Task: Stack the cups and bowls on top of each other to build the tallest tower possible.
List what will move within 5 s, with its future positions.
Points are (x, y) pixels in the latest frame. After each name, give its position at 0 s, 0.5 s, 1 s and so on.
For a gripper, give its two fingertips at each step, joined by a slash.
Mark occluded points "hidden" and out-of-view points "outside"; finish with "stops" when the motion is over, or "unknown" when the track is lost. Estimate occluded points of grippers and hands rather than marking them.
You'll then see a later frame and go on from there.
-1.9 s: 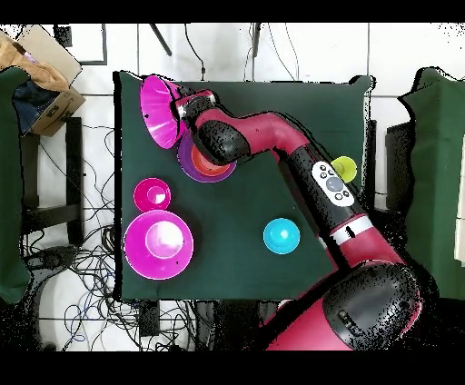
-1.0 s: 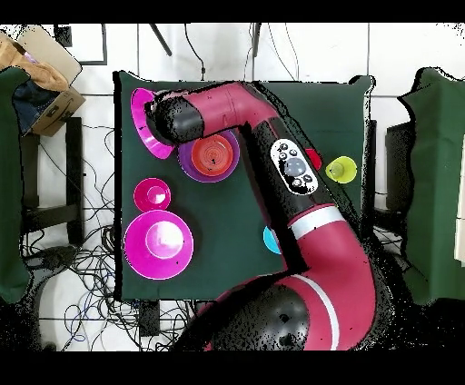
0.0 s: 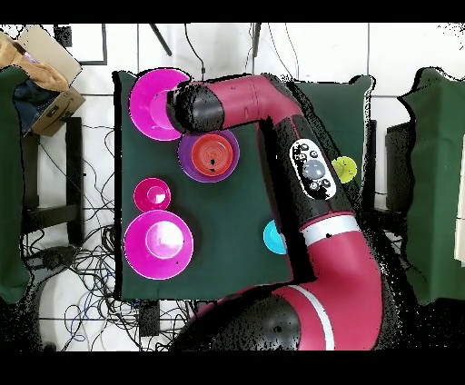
gripper: (192, 88)/(192, 88) (191, 82)/(191, 82) (187, 61)/(187, 61) (190, 47)/(190, 47) (194, 45)/(194, 45) (197, 49)/(197, 49) (204, 59)/(204, 59) (203, 67)/(203, 67) (207, 63)/(207, 63) (200, 57)/(217, 56) (201, 56)/(219, 54)

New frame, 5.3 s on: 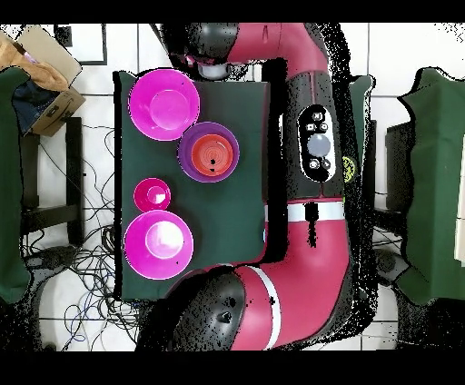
gripper: (201, 56)/(219, 54) (200, 56)/(218, 55) (197, 49)/(214, 48) (192, 51)/(209, 50) (191, 46)/(207, 45) (193, 43)/(210, 42) (210, 54)/(226, 51) (216, 51)/(232, 47) (216, 51)/(232, 48) (214, 53)/(230, 50) (204, 53)/(220, 50)

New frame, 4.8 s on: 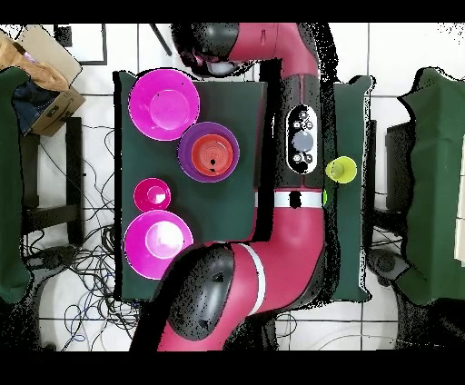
gripper: (208, 53)/(224, 49) (199, 54)/(215, 50) (199, 54)/(215, 50) (203, 53)/(219, 49) (206, 59)/(221, 56) (209, 84)/(223, 81) (205, 98)/(219, 96) (198, 56)/(213, 55) (196, 40)/(212, 39) (188, 82)/(202, 80) (189, 90)/(203, 88)

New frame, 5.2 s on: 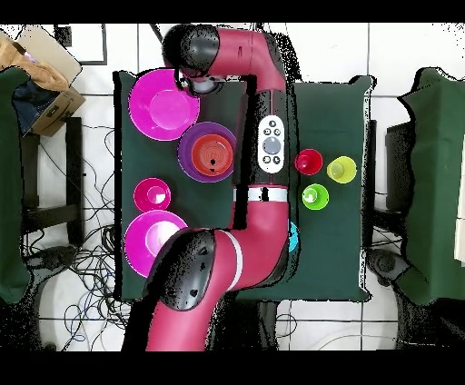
large magenta bowl: (164, 105) (164, 105) (164, 105) (169, 107) (168, 104) (164, 101) (162, 101) (159, 91) (142, 66) (138, 58) (178, 65)
gripper: (191, 83)/(205, 81) (193, 76)/(208, 74) (192, 92)/(206, 90) (194, 112)/(207, 110) (193, 110)/(203, 109) (193, 102)/(193, 102) (192, 101)/(192, 101) (188, 86)/(188, 86) (175, 46)/(175, 46) (175, 42)/(175, 42) (222, 54)/(222, 54)

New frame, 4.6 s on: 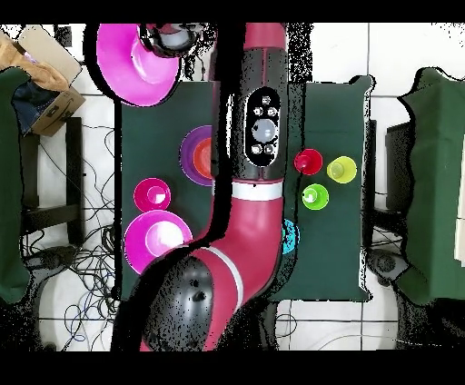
large magenta bowl: (139, 57) (188, 67) (198, 73) (197, 81) (187, 101) (197, 115) (213, 120) (216, 122) (209, 130) (206, 139) (213, 142)
gripper: (179, 43)/(179, 43) (237, 58)/(237, 58) (264, 66)/(264, 66) (232, 79)/(232, 79) (225, 101)/(225, 101) (234, 113)/(234, 113) (255, 119)/(255, 119) (260, 120)/(260, 120) (247, 130)/(247, 130) (241, 138)/(241, 138) (248, 141)/(248, 141)

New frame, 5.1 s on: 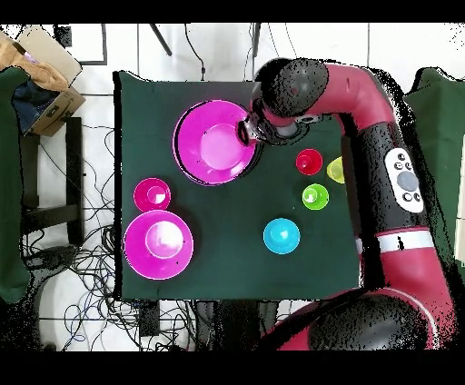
large magenta bowl: (215, 142) (214, 147) (201, 149) (196, 149) (198, 150) (204, 159) (203, 160) (203, 161) (212, 153) (222, 139) (216, 139)
gripper: (250, 142)/(250, 142) (248, 147)/(248, 147) (235, 146)/(235, 146) (227, 144)/(227, 144) (229, 142)/(229, 142) (230, 142)/(230, 142) (229, 143)/(229, 143) (226, 143)/(226, 143) (238, 134)/(238, 134) (250, 117)/(250, 117) (243, 118)/(243, 118)

